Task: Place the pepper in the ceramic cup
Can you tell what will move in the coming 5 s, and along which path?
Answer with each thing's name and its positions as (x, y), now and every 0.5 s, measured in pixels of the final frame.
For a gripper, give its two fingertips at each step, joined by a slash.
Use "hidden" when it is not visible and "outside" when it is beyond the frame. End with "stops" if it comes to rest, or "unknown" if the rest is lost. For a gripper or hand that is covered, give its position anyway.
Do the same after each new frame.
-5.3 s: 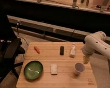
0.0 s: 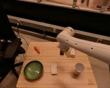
robot's right gripper: (68, 57)/(58, 48) (66, 56)/(56, 49) (62, 56)/(52, 49) (60, 56)/(50, 50) (59, 56)/(48, 50) (57, 55)/(46, 50) (55, 55)/(45, 51) (53, 55)/(42, 51) (51, 54)/(40, 51) (49, 54)/(38, 52) (47, 54)/(36, 52)

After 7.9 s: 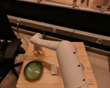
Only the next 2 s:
robot's right gripper: (44, 53)/(35, 52) (43, 52)/(33, 52) (43, 50)/(33, 51) (44, 50)/(34, 50) (44, 51)/(35, 51)

